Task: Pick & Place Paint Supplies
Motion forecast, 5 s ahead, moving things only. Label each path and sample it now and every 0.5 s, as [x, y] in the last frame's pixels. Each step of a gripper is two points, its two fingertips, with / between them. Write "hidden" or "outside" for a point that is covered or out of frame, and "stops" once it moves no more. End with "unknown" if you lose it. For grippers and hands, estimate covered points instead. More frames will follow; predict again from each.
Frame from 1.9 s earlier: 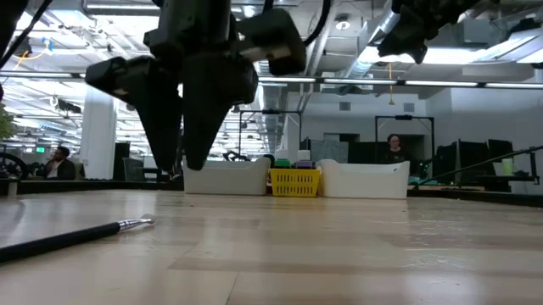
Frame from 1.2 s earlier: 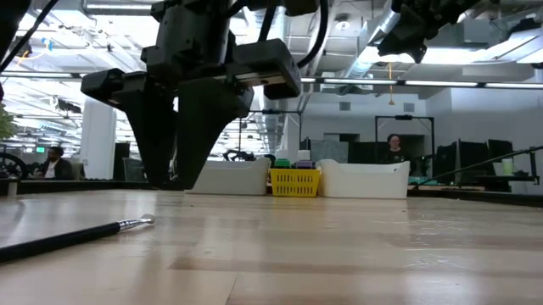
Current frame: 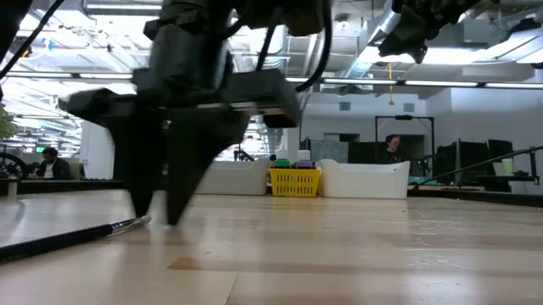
black paintbrush: [70, 239] [70, 239] [70, 239] [70, 238] [72, 236] [135, 205] [219, 136] [226, 114] [227, 96] [216, 80] [215, 71]
robot's left gripper: [138, 219]/[163, 222] [117, 221]/[143, 224] [135, 221]/[160, 224] [148, 227]/[159, 228] [163, 229]/[163, 229] [222, 176]/[222, 176] [265, 118]/[265, 118] [254, 86]/[254, 86] [244, 59]/[244, 59] [235, 39]/[235, 39] [228, 29]/[228, 29]
robot's right gripper: [378, 51]/[378, 56] [378, 51]/[378, 56] [378, 51]/[378, 56] [378, 52]/[378, 56] [378, 52]/[378, 56] [379, 52]/[379, 57] [372, 60]/[374, 65] [367, 65]/[370, 70] [369, 70]/[373, 75] [367, 72]/[372, 77] [324, 66]/[328, 73]

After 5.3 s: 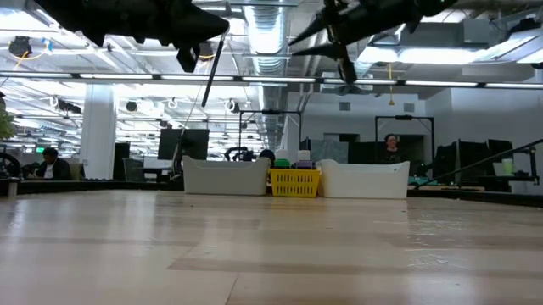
black paintbrush: [215, 66] [231, 41] [247, 17] hidden hidden hidden hidden hidden hidden hidden hidden
robot's left gripper: [228, 27]/[228, 27] outside outside outside outside outside stops
robot's right gripper: [290, 49]/[292, 57] [276, 14]/[277, 23] outside/[276, 3] outside outside outside outside outside outside outside outside

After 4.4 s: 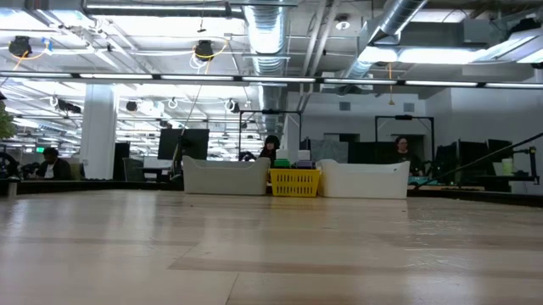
robot's left gripper: outside outside outside outside outside outside [201, 1]/[201, 1] [175, 38]/[175, 38] [127, 1]/[127, 1] outside [128, 27]/[128, 27]

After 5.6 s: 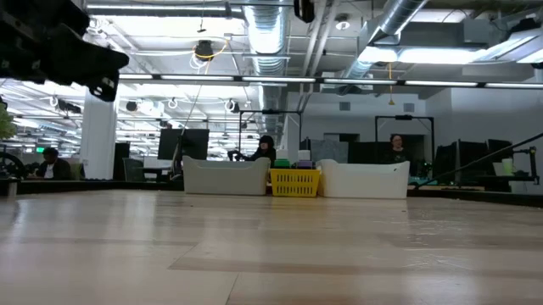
black paintbrush: hidden hidden hidden [276, 8] [293, 32] [318, 59] [339, 93] [359, 136] [359, 157] [363, 171] hidden
robot's left gripper: [127, 60]/[127, 60] [125, 58]/[125, 58] [124, 60]/[124, 60] [128, 63]/[128, 63] [129, 72]/[129, 72] stops
robot's right gripper: outside outside outside outside [276, 21]/[276, 22] [311, 57]/[311, 58] [331, 83]/[331, 84] [346, 129]/[346, 130] [346, 153]/[346, 153] [354, 176]/[354, 176] [356, 178]/[356, 178]

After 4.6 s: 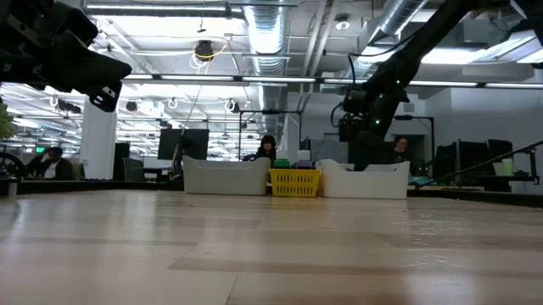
robot's right gripper: [354, 177]/[354, 177] [356, 178]/[356, 178] [356, 178]/[356, 178] [356, 178]/[356, 178] [347, 161]/[347, 161] [330, 125]/[330, 125] [323, 122]/[323, 122] [301, 90]/[301, 90] [306, 82]/[306, 82] [339, 103]/[339, 103] [372, 112]/[372, 112]

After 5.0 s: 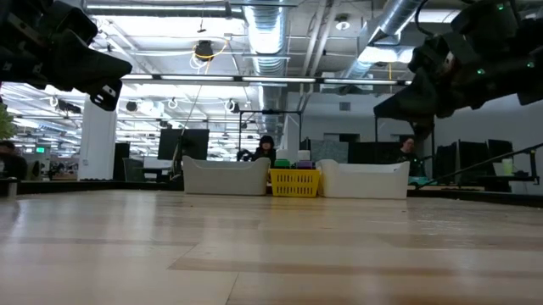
robot's right gripper: [372, 112]/[372, 112] [390, 93]/[390, 93] [415, 91]/[415, 91] [432, 89]/[432, 89] [437, 68]/[437, 68] stops

